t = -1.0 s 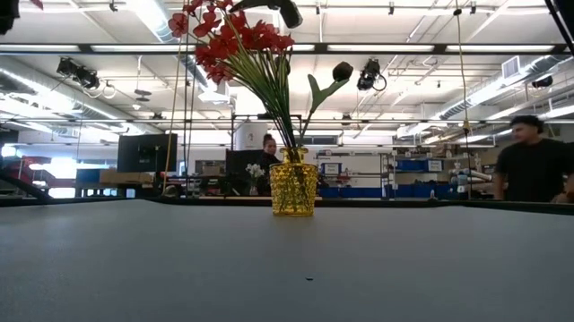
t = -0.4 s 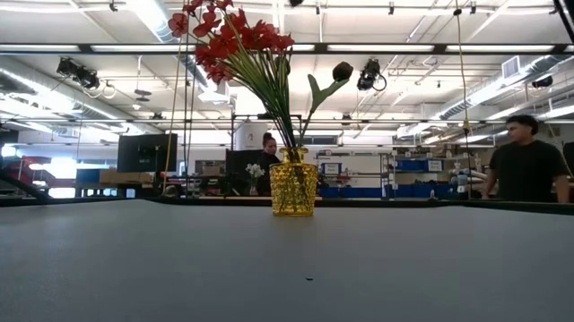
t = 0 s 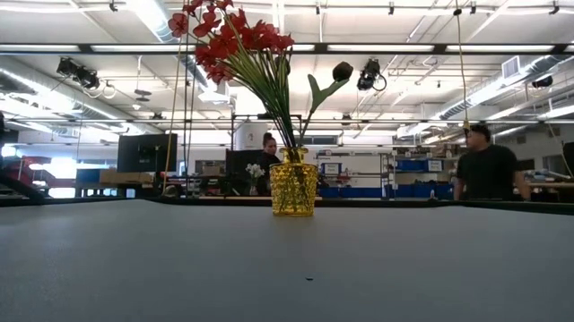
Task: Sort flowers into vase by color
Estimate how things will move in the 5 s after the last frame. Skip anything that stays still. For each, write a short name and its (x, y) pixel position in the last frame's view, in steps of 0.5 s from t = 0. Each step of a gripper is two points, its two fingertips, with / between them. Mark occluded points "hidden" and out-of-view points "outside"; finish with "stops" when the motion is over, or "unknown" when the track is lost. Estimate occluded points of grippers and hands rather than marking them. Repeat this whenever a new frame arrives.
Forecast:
robot's left gripper: outside outside outside outside (146, 13)/(146, 13) (149, 41)/(149, 41) (134, 49)/(134, 49) (135, 65)/(135, 65) (136, 84)/(136, 84) (142, 82)/(142, 82) (143, 83)/(141, 82)
robot's right gripper: outside outside outside outside (403, 6)/(403, 6) (402, 24)/(402, 24) (440, 46)/(440, 46) (441, 75)/(441, 75) (447, 87)/(447, 87) (450, 84)/(450, 84) (451, 82)/(449, 84)

